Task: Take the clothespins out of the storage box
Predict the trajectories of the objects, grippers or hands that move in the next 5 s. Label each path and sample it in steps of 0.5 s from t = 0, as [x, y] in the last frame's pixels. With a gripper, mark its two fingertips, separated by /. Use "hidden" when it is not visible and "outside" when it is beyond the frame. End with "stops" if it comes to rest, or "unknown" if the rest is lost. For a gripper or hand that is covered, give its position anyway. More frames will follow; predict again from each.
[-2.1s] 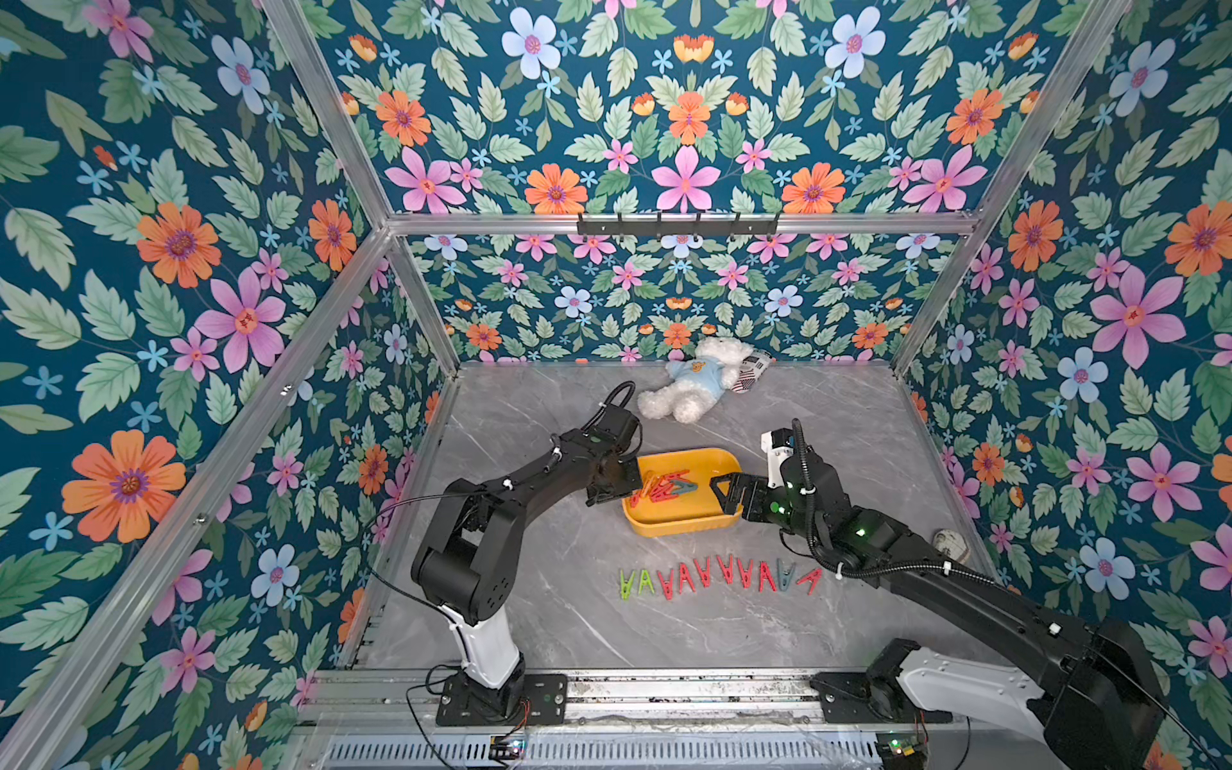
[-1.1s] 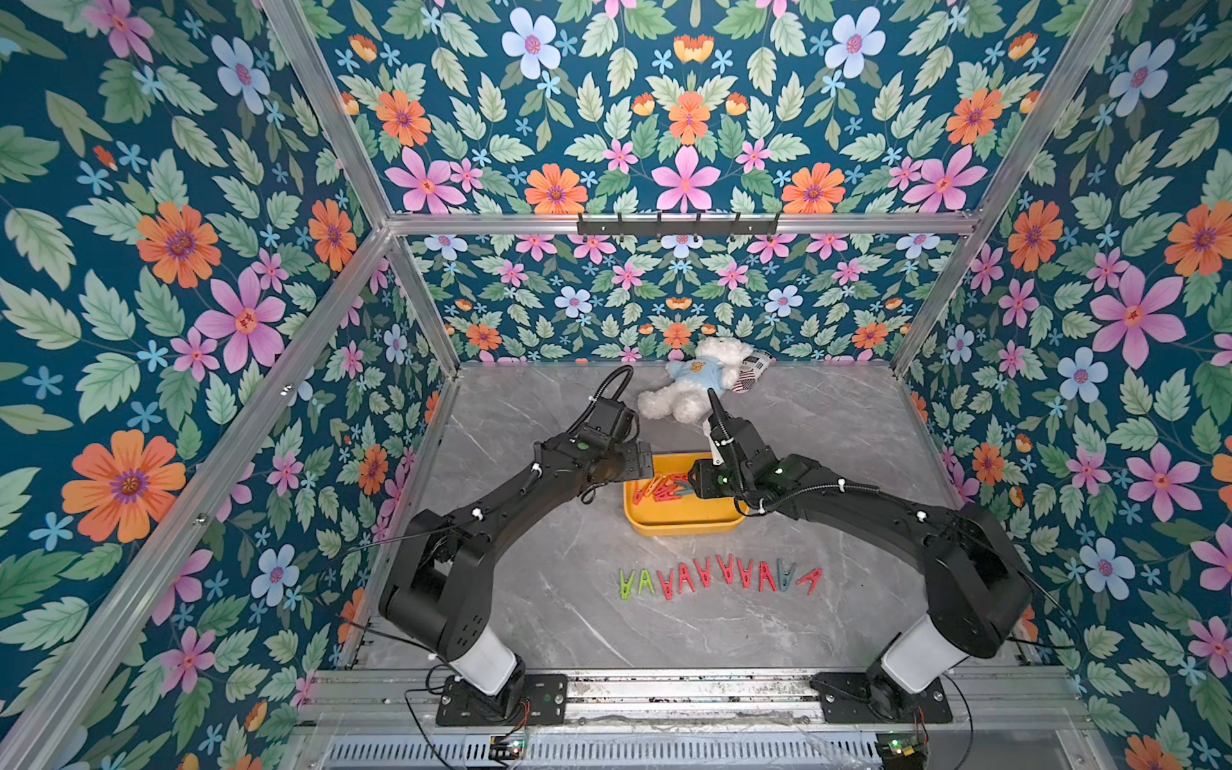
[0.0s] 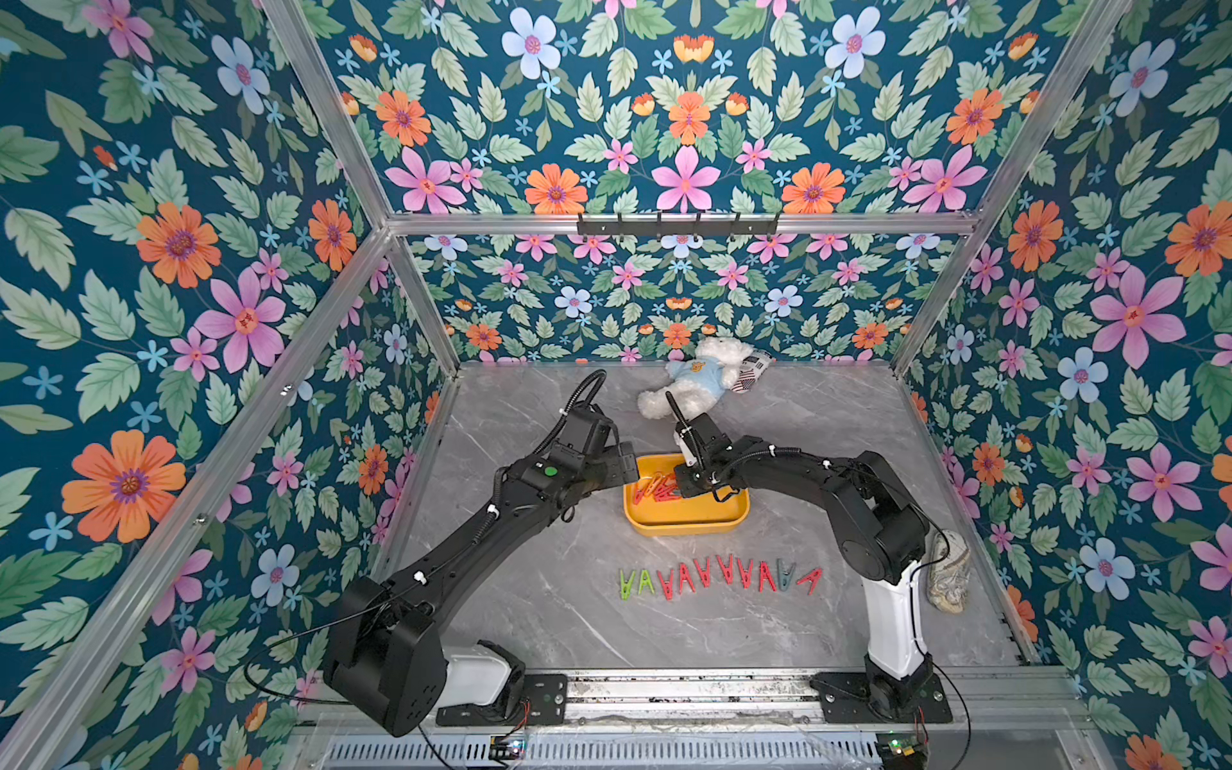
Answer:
teal clothespin: [687, 491] [687, 491] hidden hidden hidden hidden hidden hidden hidden [835, 581] [835, 581]
robot's right gripper: [675, 482]/[684, 478] [675, 483]/[678, 482] [692, 474]/[694, 473] [763, 496]/[764, 496] [806, 526]/[807, 526] [819, 534]/[821, 534] [823, 544]/[825, 544] [836, 563]/[837, 564] [841, 569]/[843, 570] [836, 566]/[848, 569] [809, 511]/[838, 522]

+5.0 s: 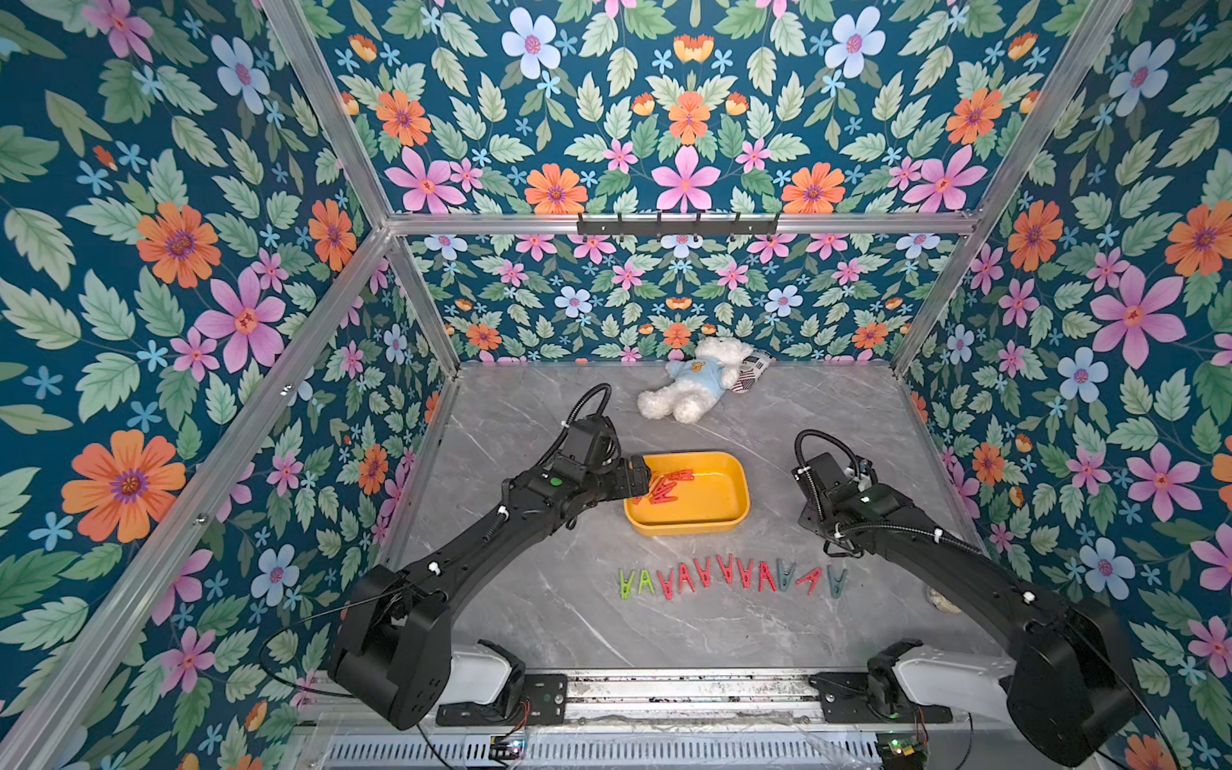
yellow storage box: [685, 493] [685, 493] [685, 493] [685, 493] [685, 493] [685, 493] [685, 493] [685, 493] [684, 486] [680, 468] [673, 466]
orange clothespin: [645, 493] [644, 494] [643, 495] [642, 495] [641, 495] [641, 495] [641, 495] [640, 497] [642, 507] [650, 528] [645, 536]
robot's left gripper: [607, 481]/[649, 473] [626, 477]/[653, 474] [645, 474]/[664, 473] [645, 479]/[662, 479] [655, 481]/[668, 482] [657, 485]/[668, 486] [660, 484]/[662, 485] [656, 474]/[659, 474] [654, 489]/[657, 489] [653, 508]/[655, 508] [649, 515]/[652, 514]
robot's right gripper: [809, 511]/[838, 522] [771, 465]/[803, 478] [738, 461]/[775, 467] [722, 462]/[756, 460] [719, 464]/[753, 462] [718, 465]/[752, 464] [716, 466]/[750, 466] [717, 469]/[755, 471] [709, 467]/[748, 472] [703, 453]/[741, 462] [702, 447]/[741, 455]

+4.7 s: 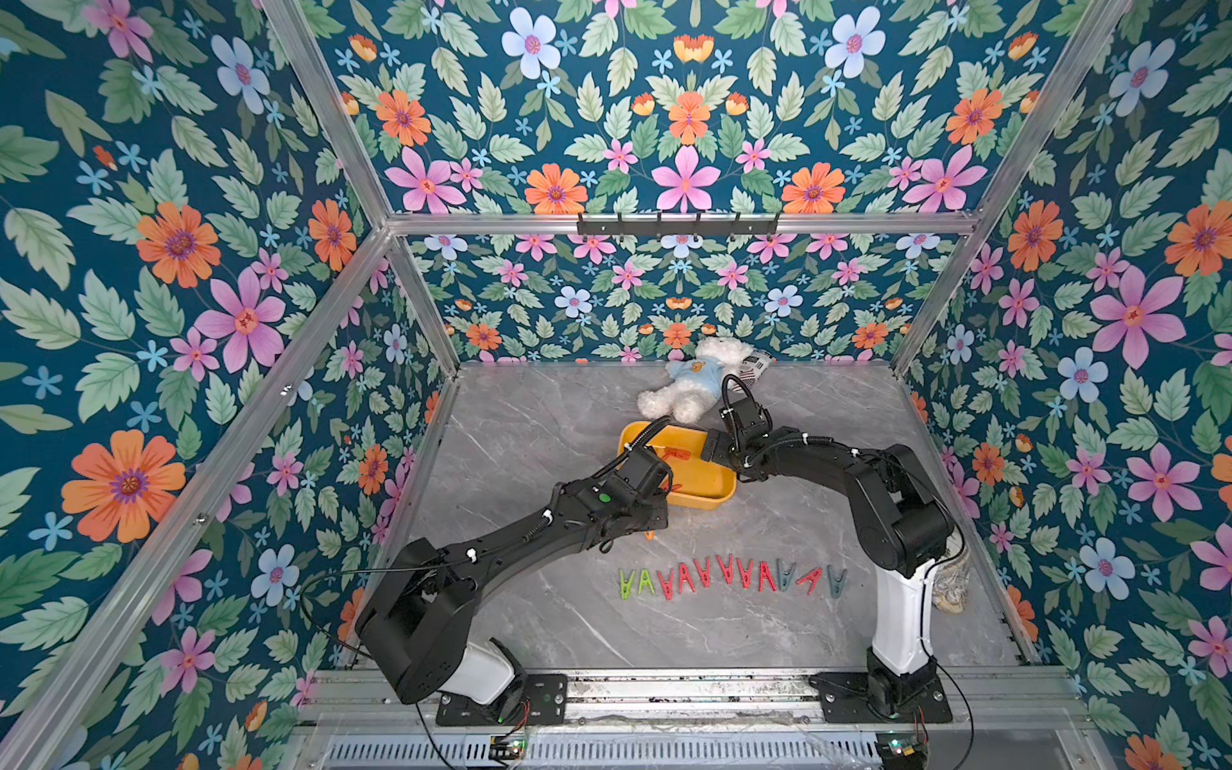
robot's left gripper: [652, 511]/[654, 511] [647, 521]/[649, 520] [642, 532]/[645, 532] [639, 525]/[657, 524] [610, 483]/[648, 478] [591, 465]/[637, 455] [590, 466]/[635, 455] [587, 470]/[632, 457] [588, 471]/[633, 459] [595, 472]/[639, 462] [603, 472]/[646, 462]
robot's right gripper: [702, 448]/[740, 458] [701, 442]/[740, 448] [704, 432]/[744, 439] [700, 432]/[740, 438] [684, 437]/[710, 437] [667, 453]/[682, 450] [667, 463]/[680, 459] [669, 462]/[670, 461] [671, 459]/[672, 458] [714, 489]/[715, 489] [742, 528]/[743, 529]

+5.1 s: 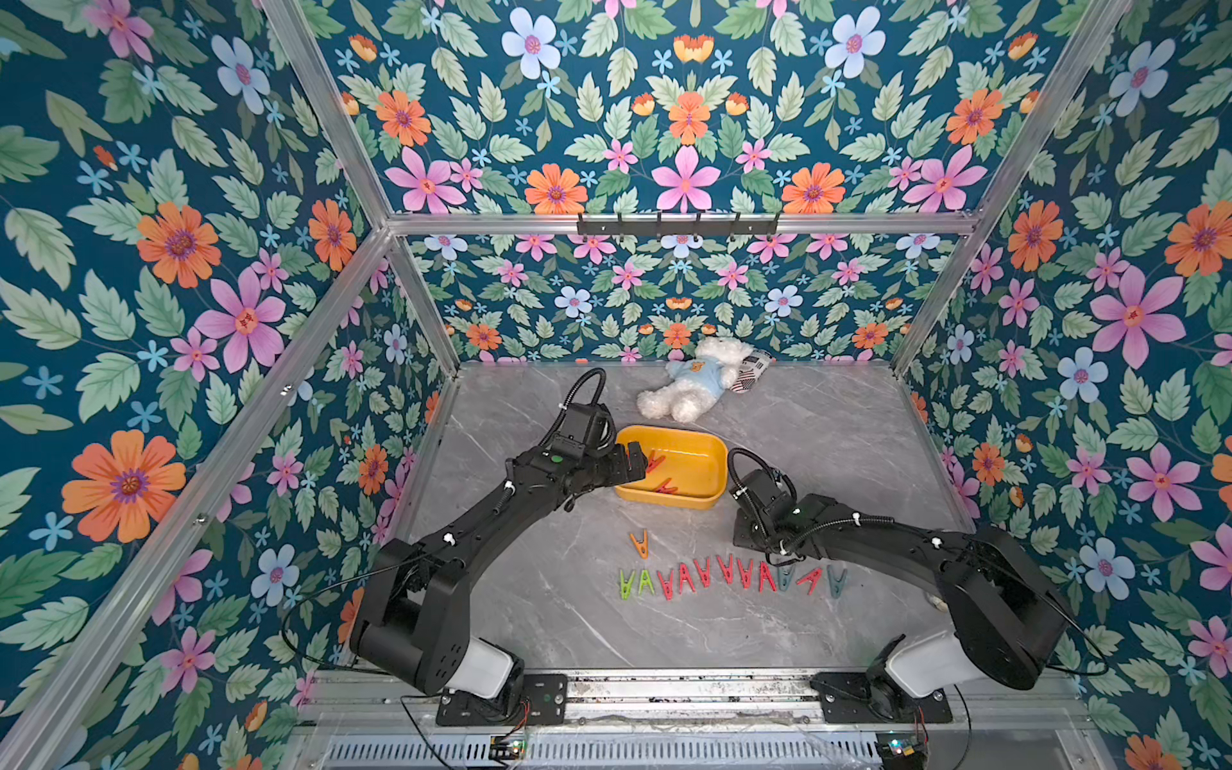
robot's left gripper: [604, 472]/[646, 462] [604, 474]/[646, 464] [605, 474]/[647, 465] [609, 471]/[647, 463] [621, 463]/[645, 460] [641, 454]/[653, 454] [646, 454]/[657, 454] [648, 451]/[657, 451] [650, 451]/[656, 451] [651, 454]/[652, 454] [651, 438]/[652, 438]
robot's right gripper: [743, 532]/[744, 532] [752, 545]/[753, 545] [743, 531]/[755, 532] [729, 498]/[765, 505] [721, 478]/[764, 487] [721, 472]/[765, 479] [722, 473]/[765, 480] [724, 475]/[767, 483] [723, 476]/[766, 484] [724, 475]/[765, 484] [718, 479]/[758, 490]

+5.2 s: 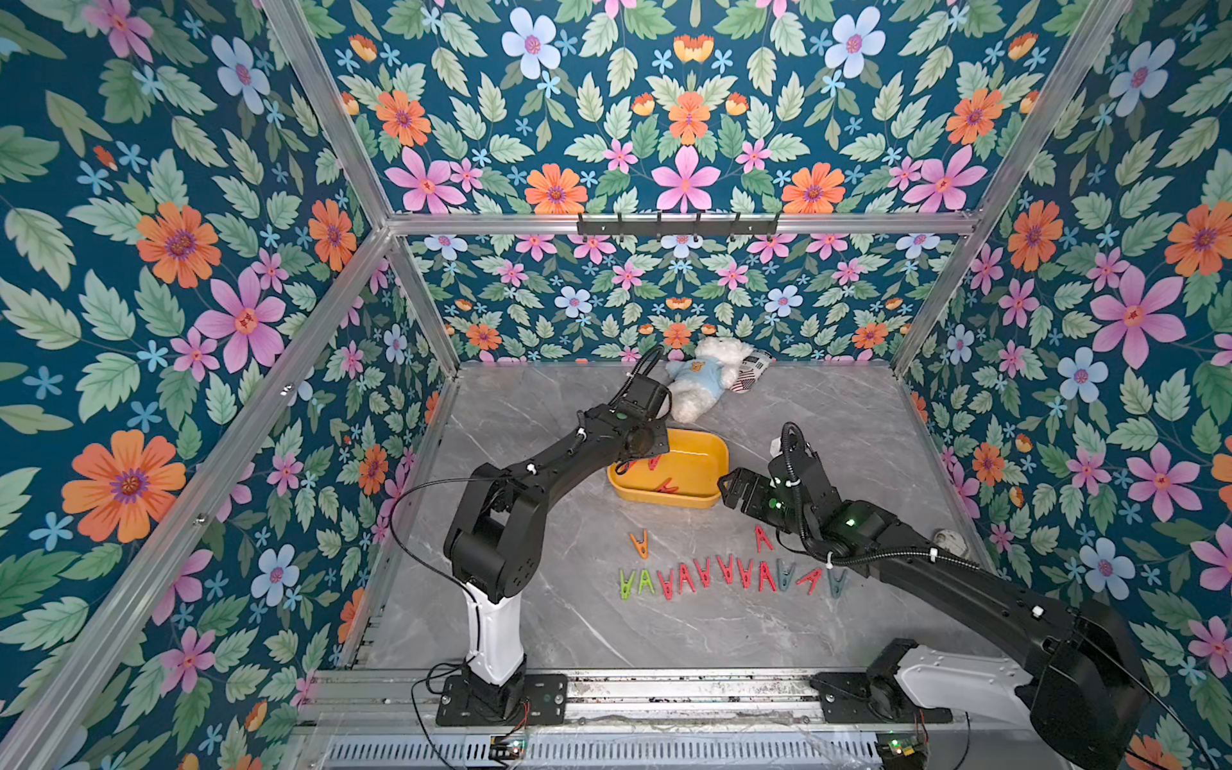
coral red clothespin: [653, 462] [668, 492] [670, 524] [677, 515] [667, 532] [669, 541] stops
robot's left gripper: [651, 444]/[652, 444] [665, 474]/[667, 474] [663, 513]/[664, 512] [675, 489]/[677, 489] [661, 512]/[662, 512] [661, 527]/[663, 527] [661, 528]/[663, 527] [656, 517]/[668, 514] [625, 483]/[672, 473] [603, 461]/[648, 452] [598, 460]/[624, 455]
robot's right gripper: [718, 481]/[756, 493] [729, 492]/[766, 503] [738, 502]/[774, 510] [739, 506]/[776, 513] [737, 509]/[775, 516] [734, 509]/[771, 516] [734, 510]/[771, 518] [728, 504]/[765, 512] [711, 490]/[749, 496] [687, 473]/[725, 479] [670, 464]/[707, 469]

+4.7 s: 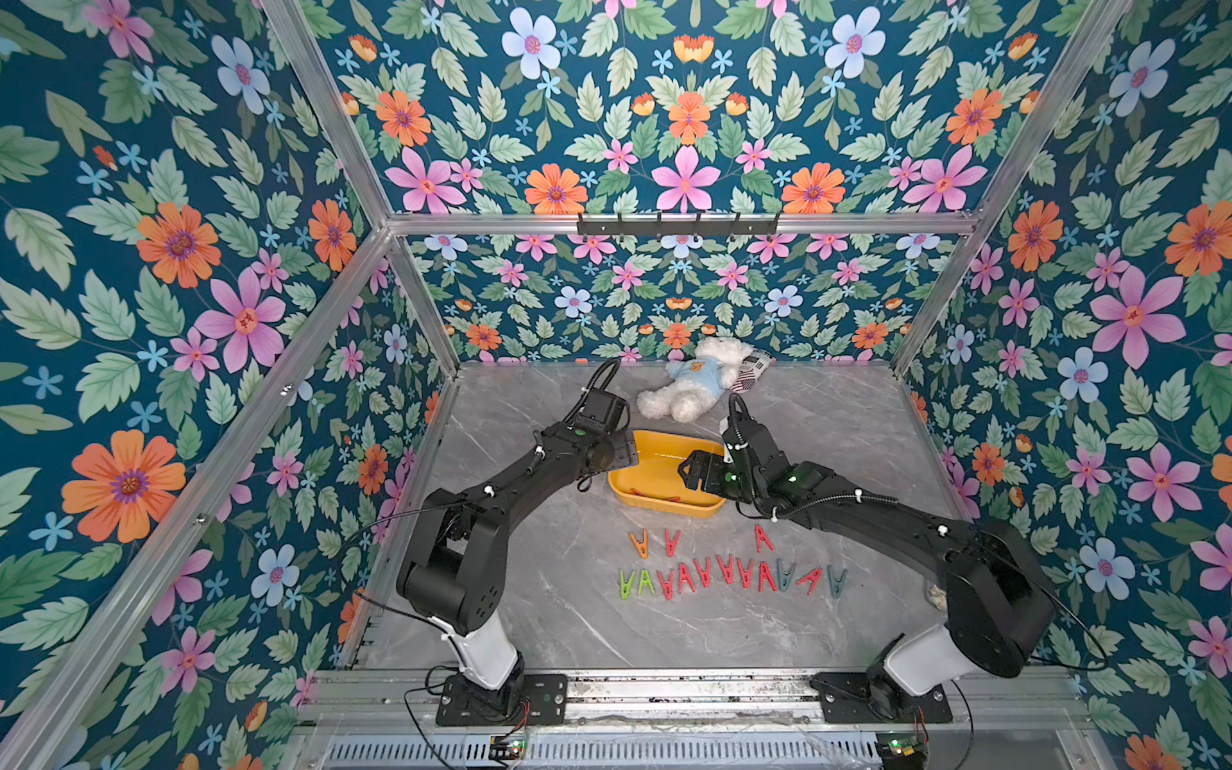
yellow storage box: [666, 474] [666, 474] [671, 462] [686, 462] stops
red clothespin: hidden hidden [663, 480] [693, 465] [683, 460] [674, 454] [661, 458] stops
robot's left gripper: [591, 460]/[630, 452] [609, 456]/[623, 454] [616, 458]/[619, 458] [633, 479]/[635, 478] [637, 474]/[639, 473] [637, 462]/[639, 462] [623, 450]/[645, 447] [589, 431]/[630, 419] [576, 439]/[615, 422] stops
robot's right gripper: [676, 468]/[713, 473] [669, 465]/[708, 470] [677, 458]/[716, 463] [703, 440]/[742, 445] [703, 446]/[744, 451] [699, 460]/[729, 463] [679, 459]/[699, 458] [669, 455]/[688, 450] [666, 458]/[680, 452] [673, 460]/[675, 459] [686, 450]/[687, 449]

